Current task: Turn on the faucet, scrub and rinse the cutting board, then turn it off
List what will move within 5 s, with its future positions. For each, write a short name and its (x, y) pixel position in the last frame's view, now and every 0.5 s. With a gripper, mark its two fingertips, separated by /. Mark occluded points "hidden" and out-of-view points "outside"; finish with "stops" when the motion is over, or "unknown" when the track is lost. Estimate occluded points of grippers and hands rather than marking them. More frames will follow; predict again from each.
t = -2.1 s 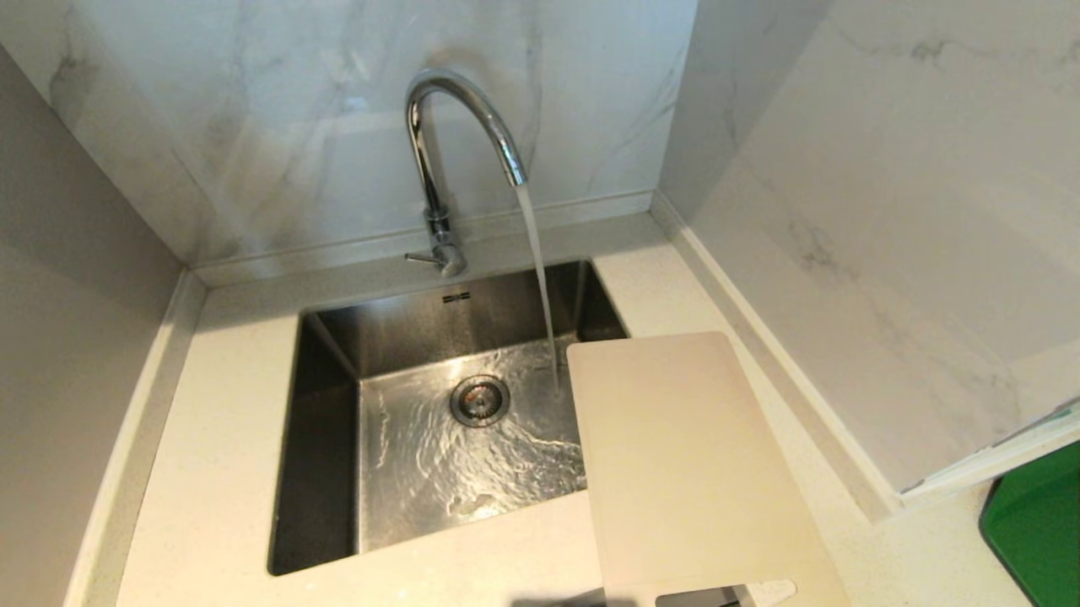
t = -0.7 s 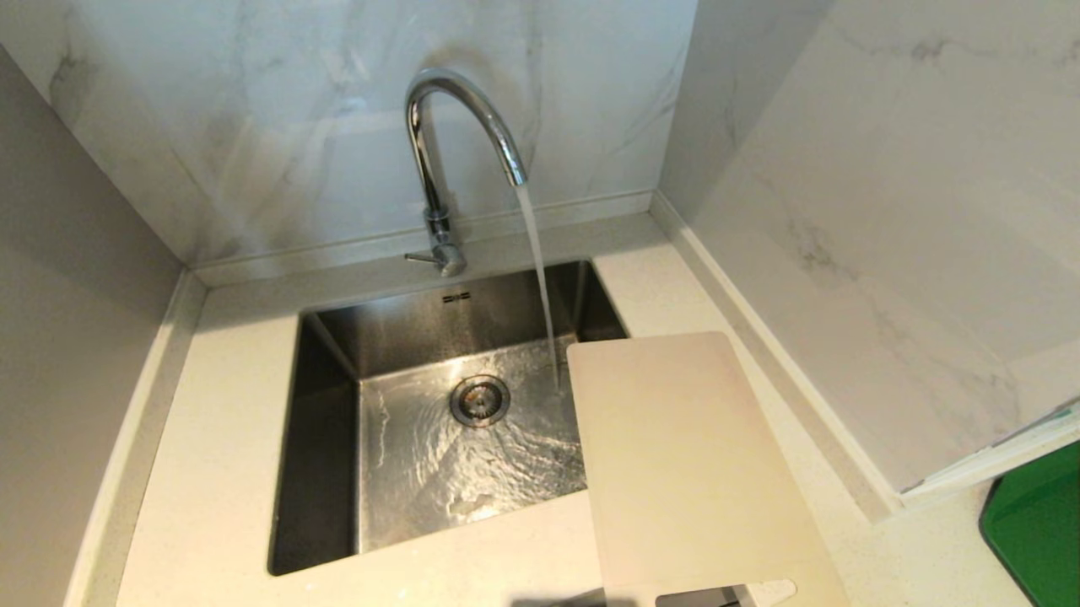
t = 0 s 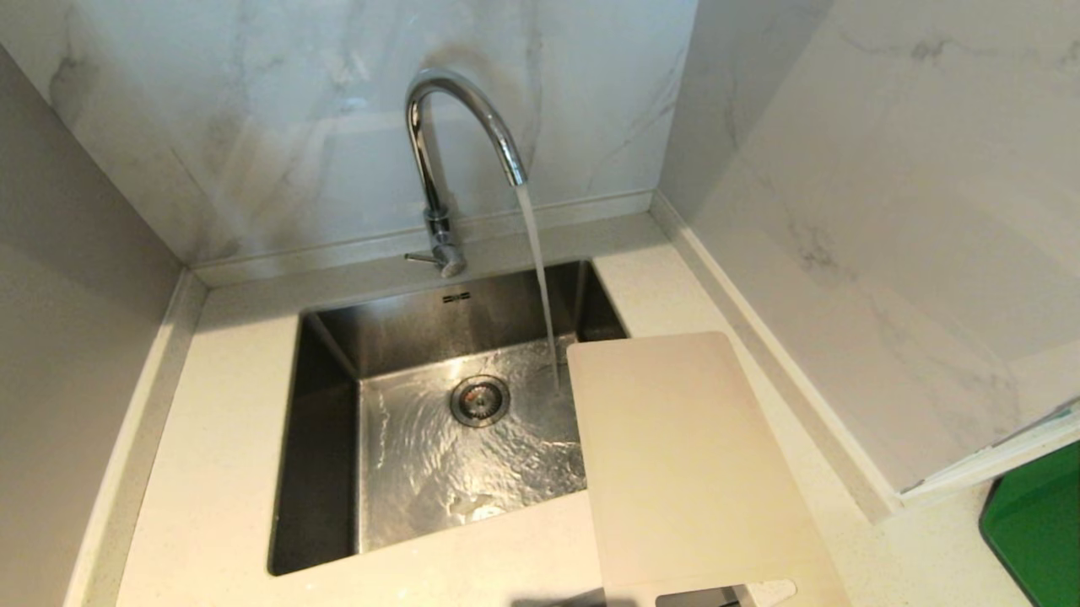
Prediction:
robot's right gripper: outside outside outside outside (947, 303)/(948, 302) (849, 377)/(850, 375) (805, 465)/(806, 464) (811, 573)/(811, 571) (759, 575)/(759, 574) (737, 605)/(741, 547) outside/(729, 546)

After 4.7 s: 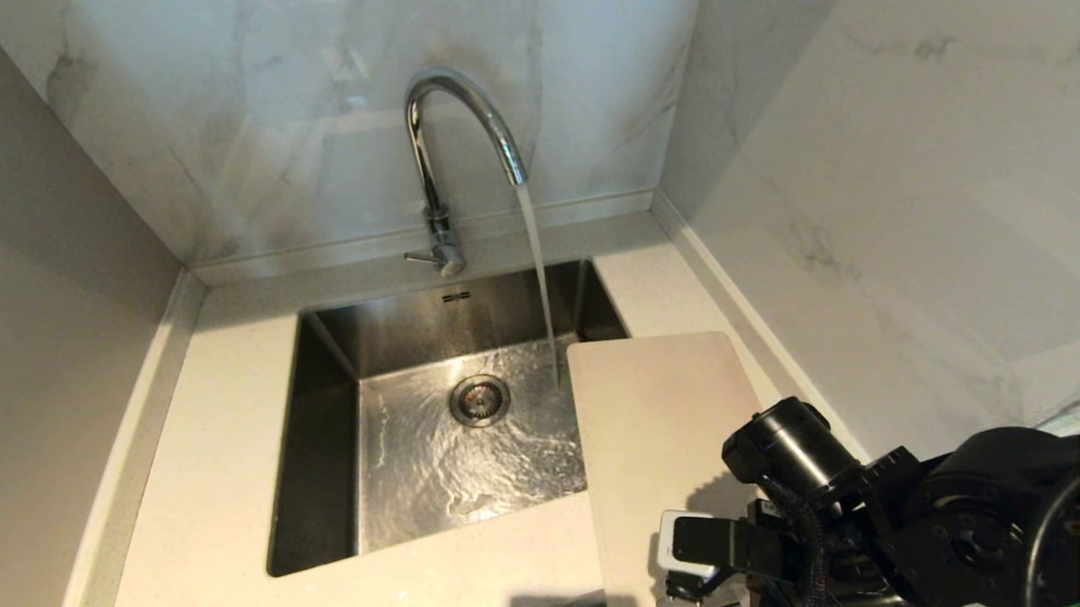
robot's right gripper: outside/(742, 552) outside/(719, 558) outside/(717, 567) outside/(728, 588) outside outside outside outside outside outside outside

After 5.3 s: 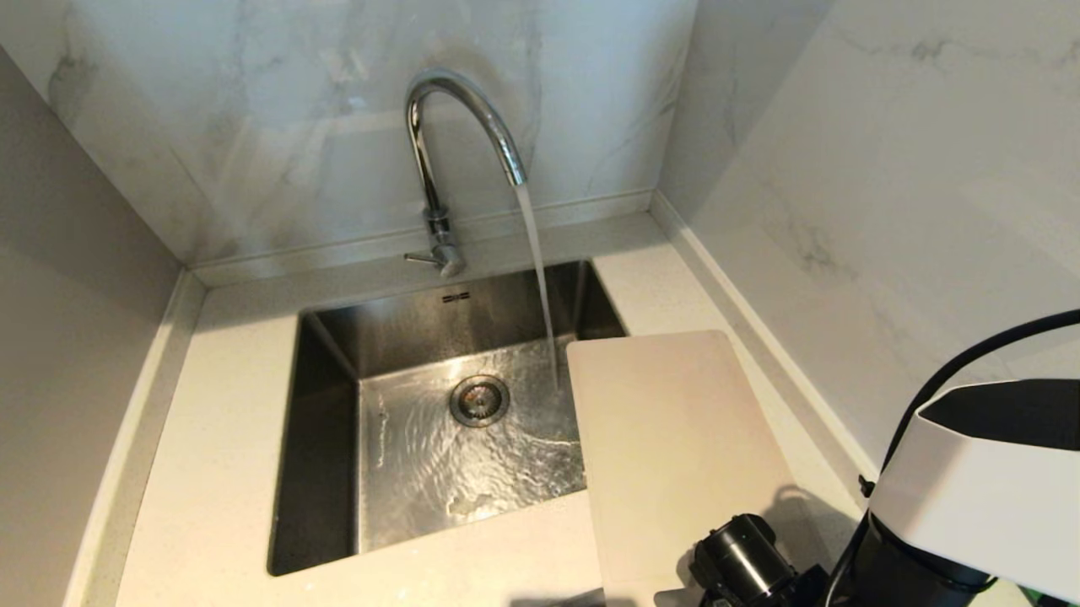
beige cutting board: (695, 487) (690, 498) (685, 509) (698, 503) (712, 498) (725, 492) (742, 488) (755, 484) (768, 487) (769, 498) (768, 505)
robot's right gripper: outside outside outside outside outside outside outside/(806, 590) (817, 580)/(810, 565) (826, 552)/(820, 540) (821, 555)/(815, 543) (842, 547)/(835, 535)

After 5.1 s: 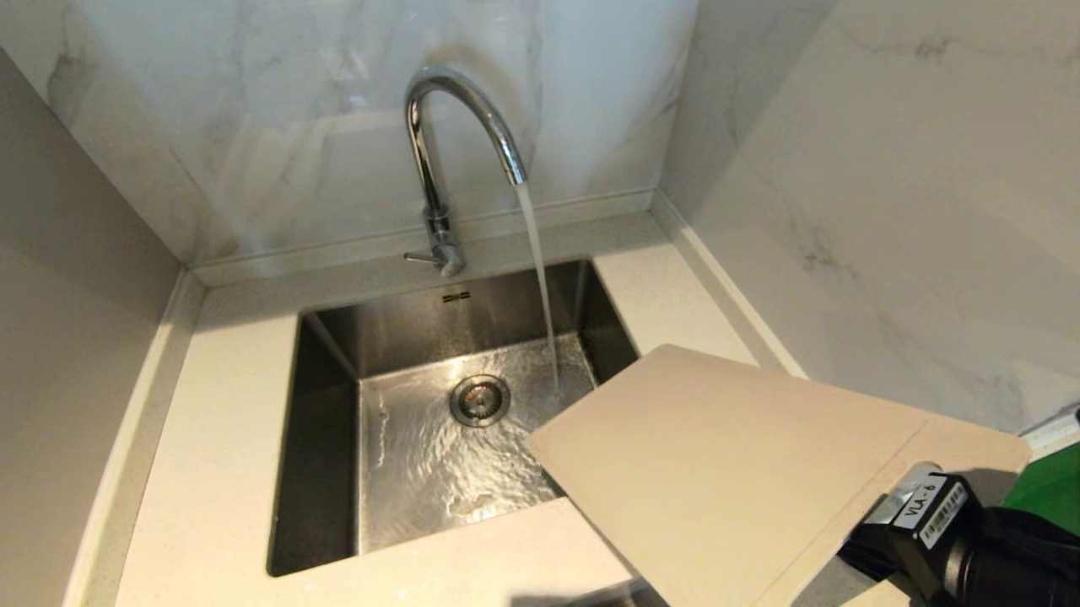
beige cutting board: (768, 506) (752, 512) (726, 518) (695, 521) (622, 493) (581, 502) (566, 504) (564, 481) (570, 445) (567, 414) (552, 391)
robot's right gripper: (843, 545)/(835, 533) (840, 551)/(832, 540) (821, 553)/(813, 541) (795, 556)/(787, 545) (742, 505)/(735, 498) (706, 499)/(699, 495) (686, 507)/(679, 505) (670, 473)/(662, 472) (664, 427)/(657, 425) (658, 394)/(651, 391) (640, 378)/(633, 375)

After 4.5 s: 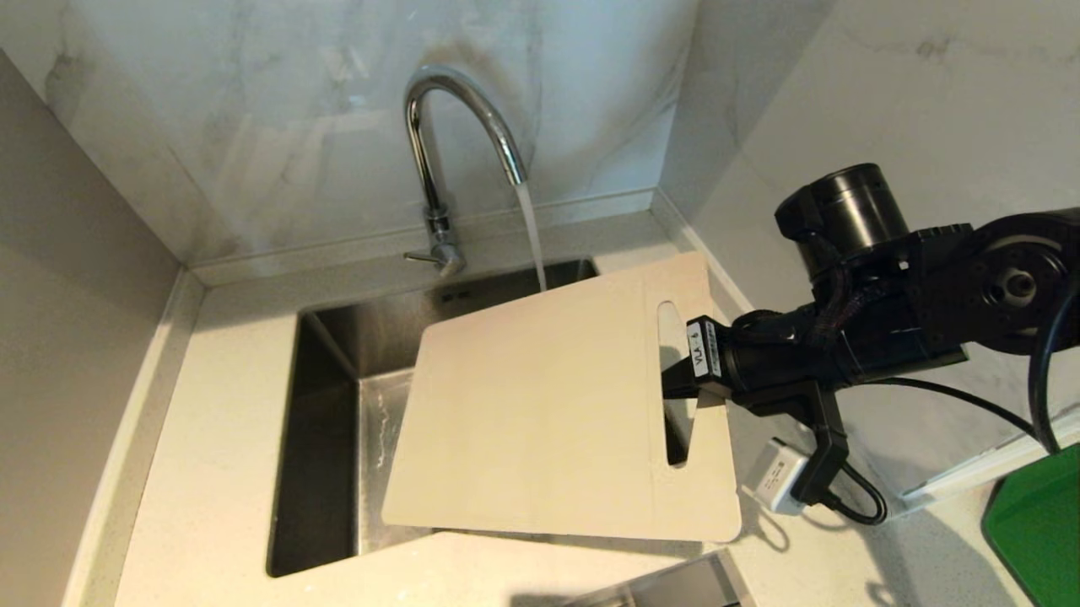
beige cutting board: (567, 411) (550, 391) (526, 382) (513, 376) (507, 377) (505, 373) (511, 363) (523, 354) (533, 352) stops
robot's right gripper: (656, 392)/(649, 390) (638, 378)/(631, 375) (612, 371)/(606, 368) (600, 367)/(593, 364) (590, 363)/(584, 360) (582, 362)/(577, 359) (586, 354)/(581, 351) (598, 345)/(593, 343) stops

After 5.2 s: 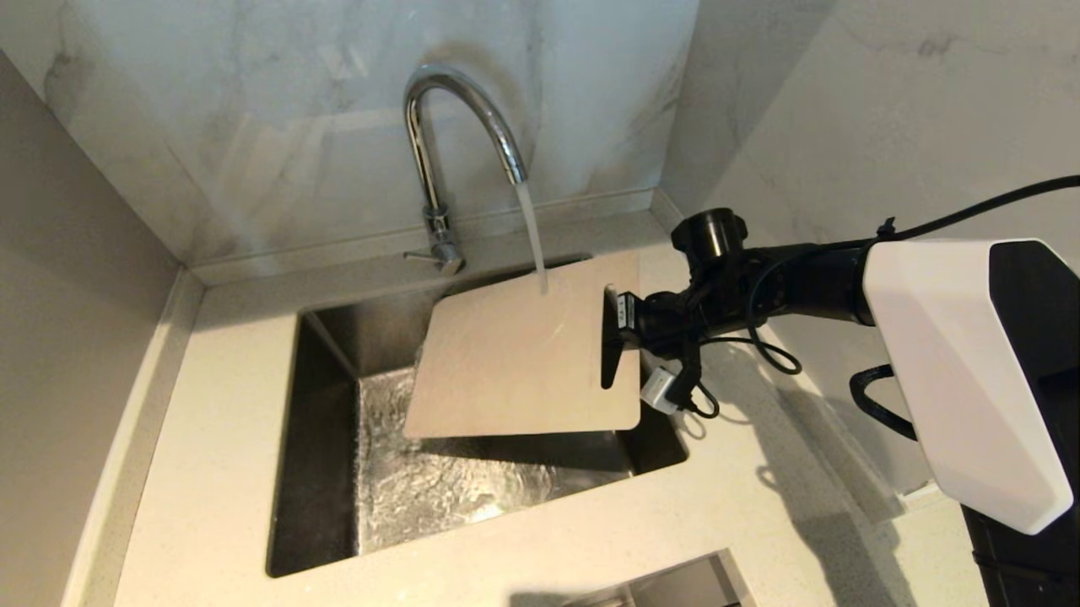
beige cutting board: (532, 352) (523, 363) (513, 368) (504, 376) (499, 376) (501, 372) (501, 371) (490, 380) (461, 401) (448, 401) (450, 405)
yellow and green sponge: hidden hidden hidden hidden hidden hidden hidden (140, 194) (299, 225) (442, 271) (492, 304)
robot's left gripper: outside outside outside outside outside outside outside (148, 153)/(150, 151) (318, 180)/(320, 178) (456, 242)/(458, 240) (511, 272)/(513, 270)
robot's right gripper: (598, 343)/(593, 341) (592, 349)/(587, 347) (587, 354)/(582, 352) (583, 359)/(578, 357) (584, 357)/(579, 354) (585, 353)/(579, 350) (586, 352)/(580, 349) (578, 358)/(572, 355) (559, 372)/(554, 369) stops

